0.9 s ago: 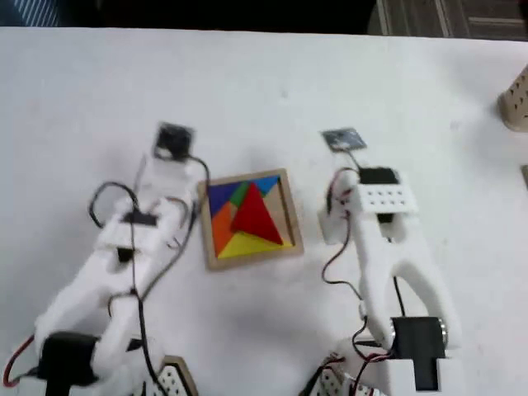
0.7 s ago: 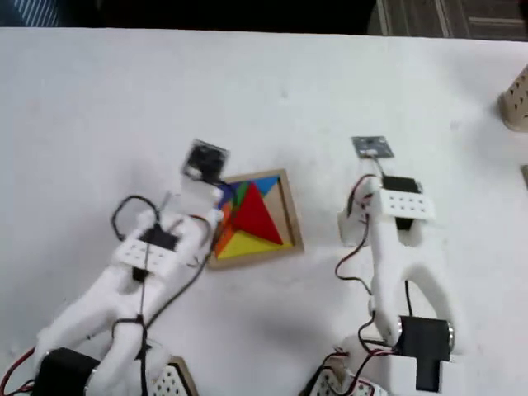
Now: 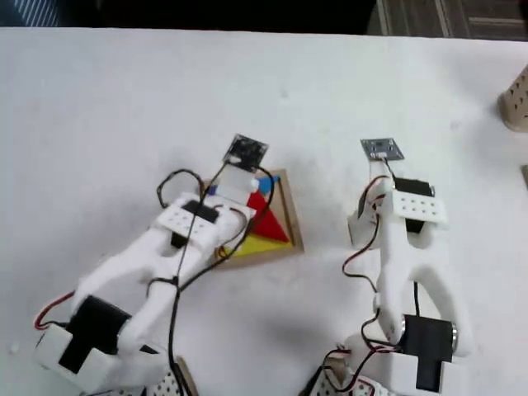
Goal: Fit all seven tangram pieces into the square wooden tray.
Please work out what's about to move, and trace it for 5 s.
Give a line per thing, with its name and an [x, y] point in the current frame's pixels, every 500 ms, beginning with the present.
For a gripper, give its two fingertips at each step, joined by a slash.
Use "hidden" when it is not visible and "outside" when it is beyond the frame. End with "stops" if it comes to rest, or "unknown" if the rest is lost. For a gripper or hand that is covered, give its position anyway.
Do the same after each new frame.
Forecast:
large red triangle: [261, 219] [262, 219] [274, 219] [266, 221] [262, 221] [262, 221] [262, 221] [263, 221] [274, 218] stops
left gripper: [235, 227]/[228, 224] [237, 226]/[229, 223] [251, 226]/[243, 222] [275, 225]/[267, 221] [287, 224]/[280, 219] [278, 231]/[270, 227] [244, 238]/[236, 235] [244, 235]/[236, 232] [254, 233]/[247, 230] [253, 234]/[246, 231] [263, 244]/[256, 240]

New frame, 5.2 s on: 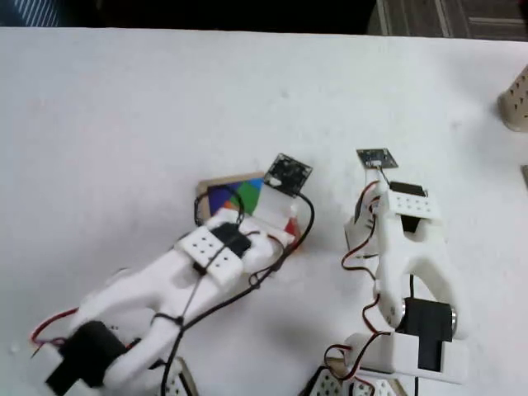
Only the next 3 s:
left gripper: [271, 250]/[263, 246] [275, 235]/[267, 231] [243, 233]/[235, 230] [188, 252]/[179, 250] [146, 271]/[138, 272] [143, 275]/[134, 276] [144, 276]/[135, 276]
right gripper: [363, 227]/[353, 227] [363, 227]/[353, 227] [364, 227]/[354, 227] [358, 247]/[349, 247] [350, 271]/[341, 273] [345, 280]/[336, 282] [345, 280]/[336, 283]

